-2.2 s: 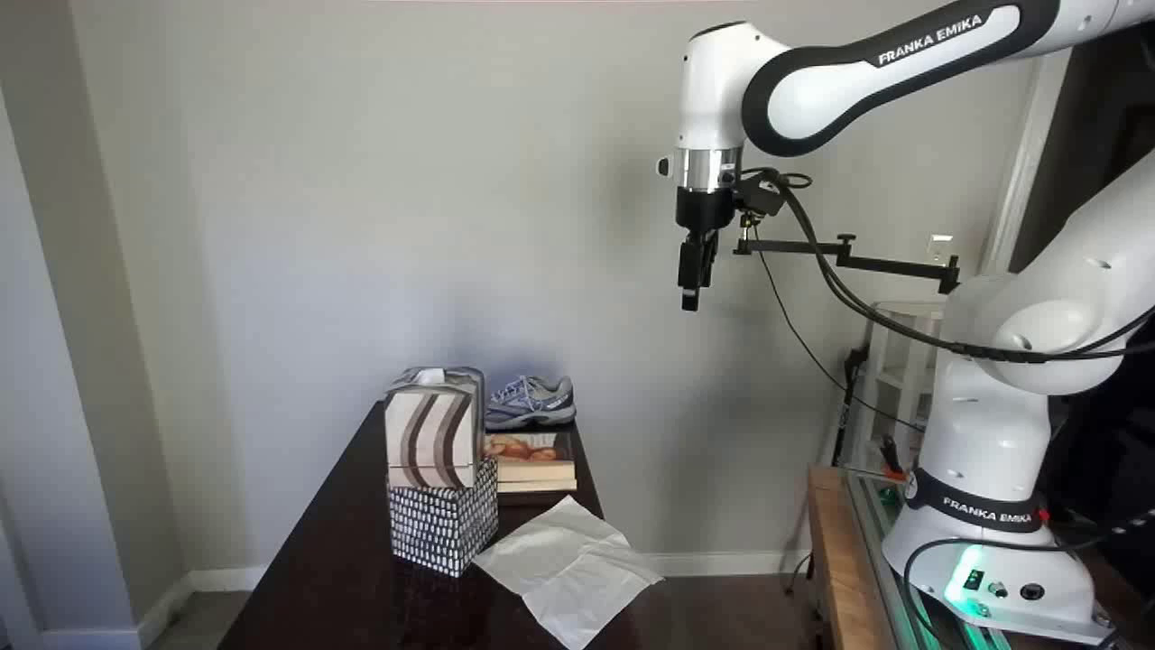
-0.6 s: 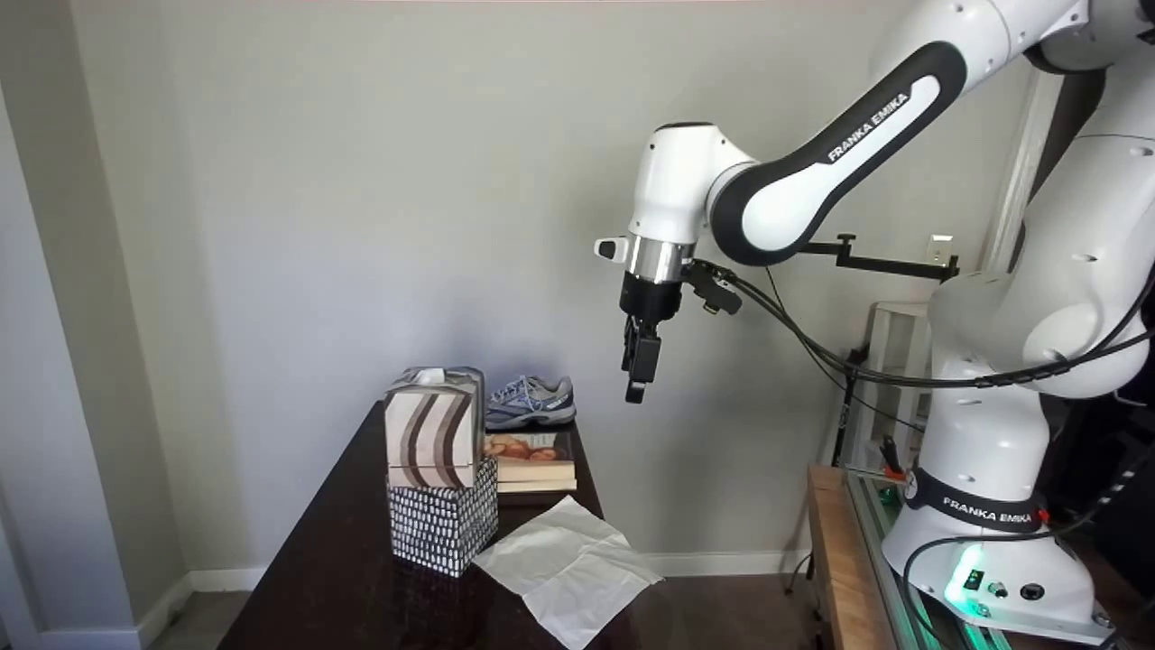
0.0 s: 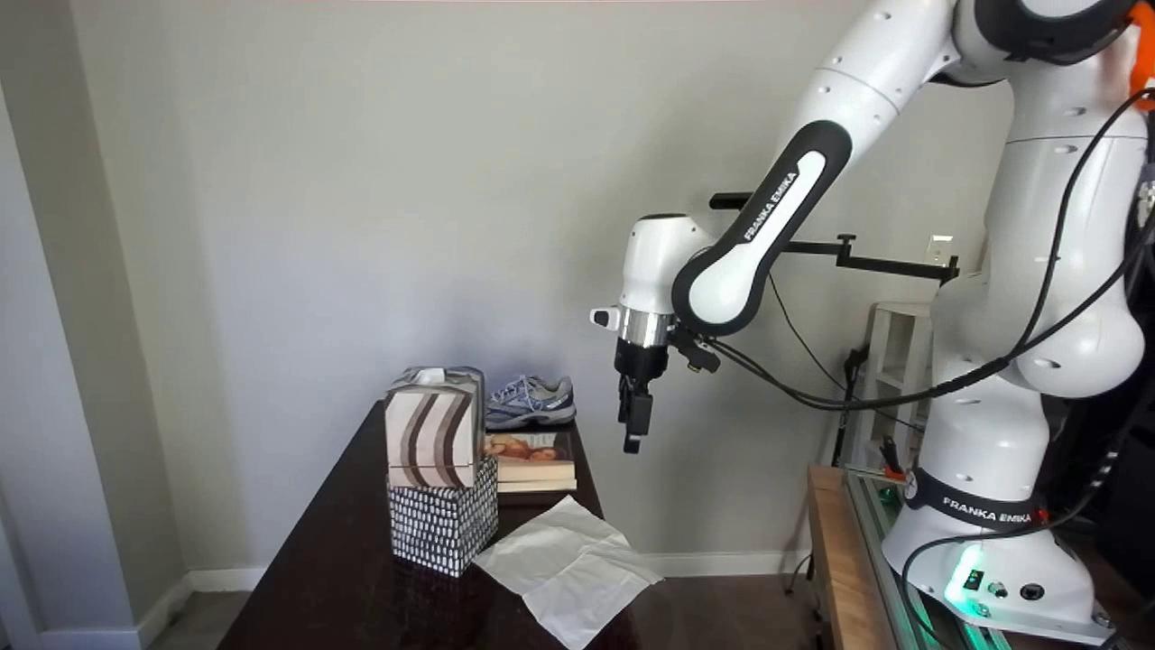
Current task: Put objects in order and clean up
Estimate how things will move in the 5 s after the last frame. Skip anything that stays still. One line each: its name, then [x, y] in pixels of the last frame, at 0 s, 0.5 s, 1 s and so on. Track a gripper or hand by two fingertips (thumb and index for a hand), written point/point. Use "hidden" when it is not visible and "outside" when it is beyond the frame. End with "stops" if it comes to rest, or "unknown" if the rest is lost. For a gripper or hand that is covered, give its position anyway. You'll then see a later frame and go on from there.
stack of books: [525, 460] [525, 460] [525, 460] [525, 460] [525, 460] [525, 460] [513, 459] [491, 456] [470, 453] [454, 451] [441, 450]
operator's hand: outside outside outside outside outside outside outside [1126, 332]/[1139, 341] [1127, 330]/[1142, 339] [1119, 312]/[1139, 322] [1099, 275]/[1125, 288]
gripper: [623, 422]/[629, 450] [628, 440]/[629, 466] [624, 442]/[623, 467] [612, 439]/[616, 467] [610, 446]/[614, 474] [596, 451]/[597, 480] [574, 451]/[573, 480] [552, 445]/[550, 474] [532, 444]/[528, 472] [515, 440]/[510, 469] [498, 443]/[492, 472]

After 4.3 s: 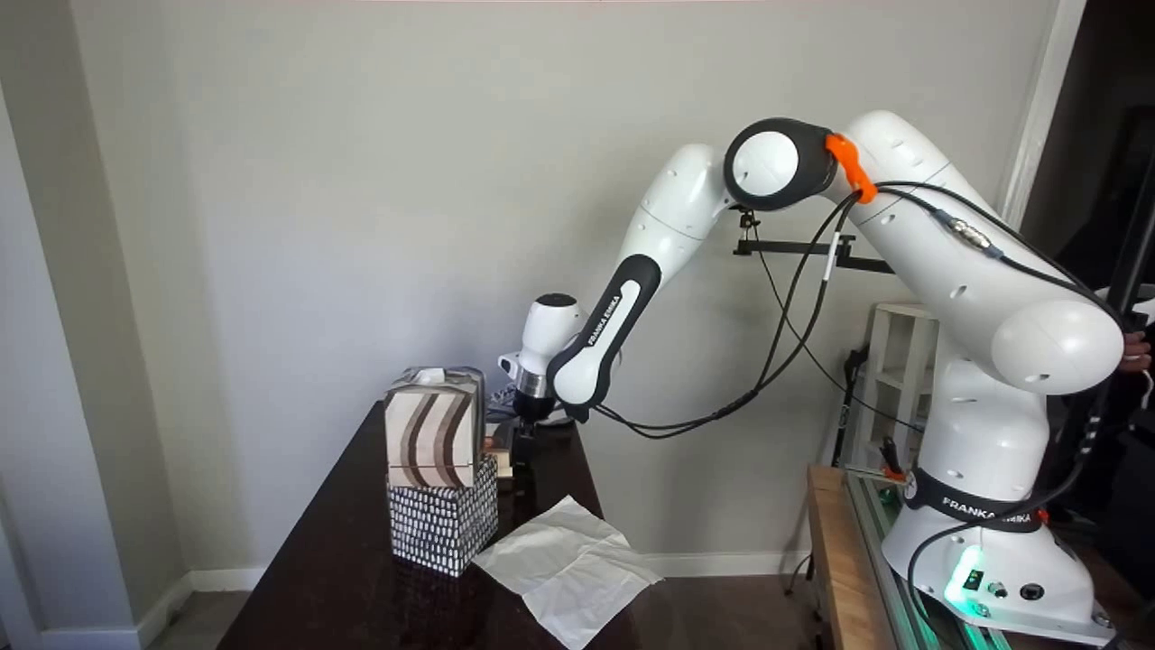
stack of books: [460, 451] [447, 451] [434, 450] stops
operator's hand: [1128, 329]/[1146, 338] [1108, 292]/[1132, 304] [1089, 255]/[1118, 270] [1076, 231]/[1108, 247] outside outside outside outside outside outside [1039, 217]/[1072, 222]
gripper: [523, 441]/[518, 469] [504, 443]/[498, 471] [499, 440]/[493, 469] [543, 410]/[536, 438] [574, 381]/[566, 408] [571, 378]/[561, 404] [563, 386]/[555, 413] [556, 385]/[549, 412] [550, 397]/[546, 419] [552, 402]/[550, 409] [564, 406]/[563, 409]

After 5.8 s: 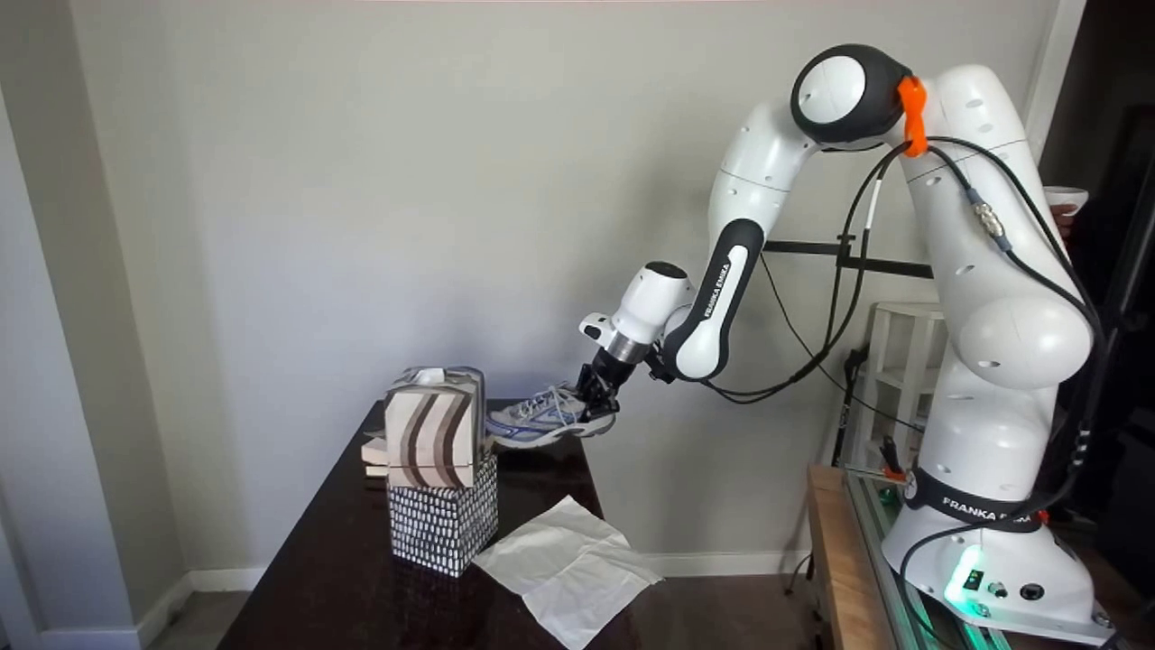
gray sneaker: [550, 419] [559, 423] [555, 442] [557, 444] [549, 449] stops
operator's hand: [1047, 202]/[1074, 211] outside outside [1032, 242]/[1056, 249] [1035, 249]/[1068, 257] [1050, 255]/[1083, 268] [1068, 260]/[1098, 278] [1084, 261]/[1110, 283] [1083, 257]/[1111, 282] [1086, 245]/[1115, 268] [1093, 220]/[1122, 237]
gripper: [581, 418]/[583, 421] [597, 414]/[599, 418] [590, 428]/[594, 432] [593, 420]/[598, 423] [583, 422]/[587, 424] [573, 430]/[578, 431] [571, 432]/[576, 433] [573, 434]/[578, 435] [565, 428]/[570, 428] [556, 421]/[574, 422] [540, 404]/[577, 410]

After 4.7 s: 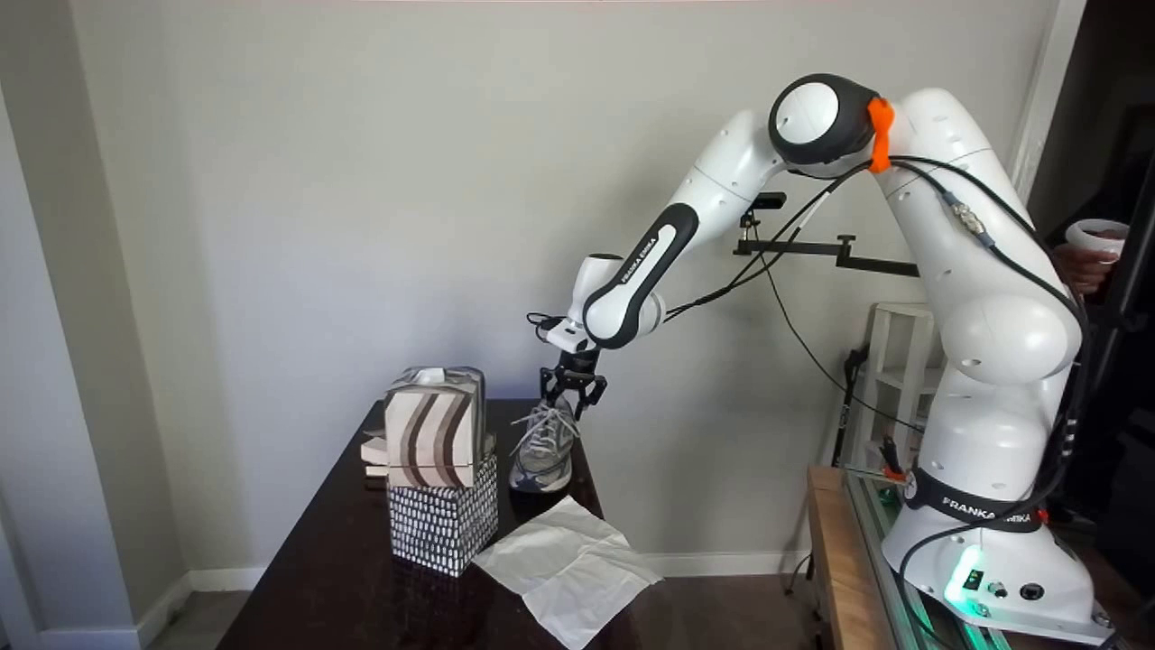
operator's hand: [1088, 238]/[1117, 260] [1095, 211]/[1124, 226] [1108, 197]/[1132, 214] outside outside outside outside outside outside outside outside
gripper: [551, 415]/[576, 418] [538, 399]/[577, 407] [558, 382]/[597, 391] [562, 402]/[607, 412] [552, 426]/[599, 441] [552, 428]/[599, 443] [546, 462]/[596, 477] [536, 497]/[586, 518] [531, 526]/[581, 546] [531, 540]/[567, 554] [542, 541]/[550, 544]

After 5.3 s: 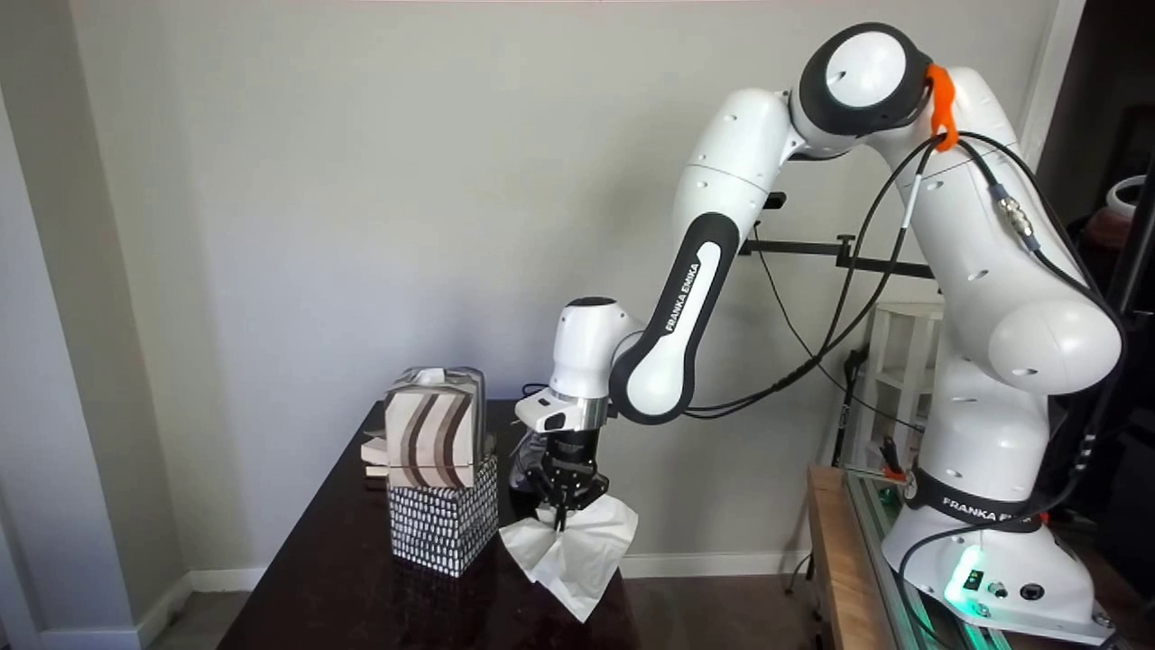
white paper napkin: [572, 549] [574, 509] [575, 473] [571, 459] [559, 471] [547, 483] [549, 471] [560, 463] [559, 466] [556, 471] [554, 475]
operator's hand: [1112, 206]/[1132, 227] outside outside outside outside [1097, 240]/[1119, 262] [1076, 213]/[1095, 233] [1089, 233]/[1109, 257] [1088, 231]/[1109, 253] [1086, 226]/[1107, 247] [1085, 222]/[1106, 242]
gripper: [559, 526]/[560, 526] [569, 494]/[570, 494] [570, 450]/[571, 450] [568, 436]/[569, 436] [568, 425]/[569, 426] [547, 462]/[547, 463] [548, 450]/[548, 451] [560, 435]/[560, 436] [554, 453]/[555, 454] [565, 440]/[565, 441] [554, 453]/[555, 453]

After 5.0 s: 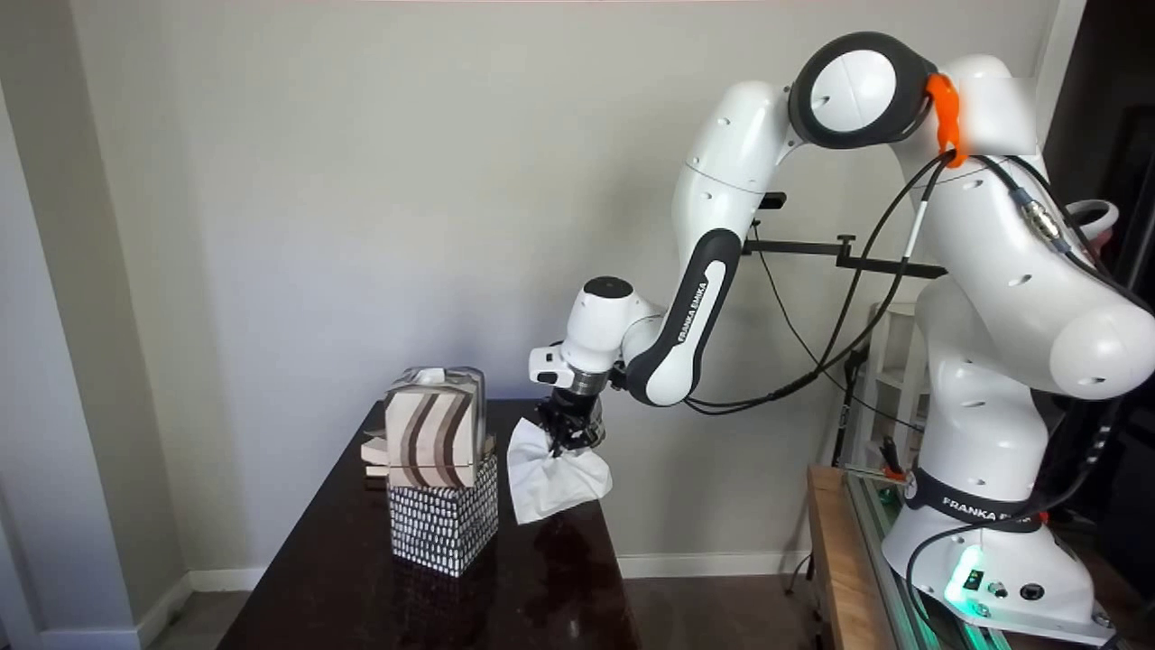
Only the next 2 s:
white paper napkin: [554, 475] [550, 482] [549, 502] [554, 518] [564, 531]
operator's hand: [1085, 222]/[1106, 242] [1082, 212]/[1105, 240] [1097, 208]/[1120, 233] [1095, 199]/[1124, 222] [1092, 190]/[1126, 211]
gripper: [554, 453]/[555, 453] [553, 456]/[553, 457] [542, 467]/[542, 467] [539, 483]/[552, 492] [545, 451]/[568, 475]

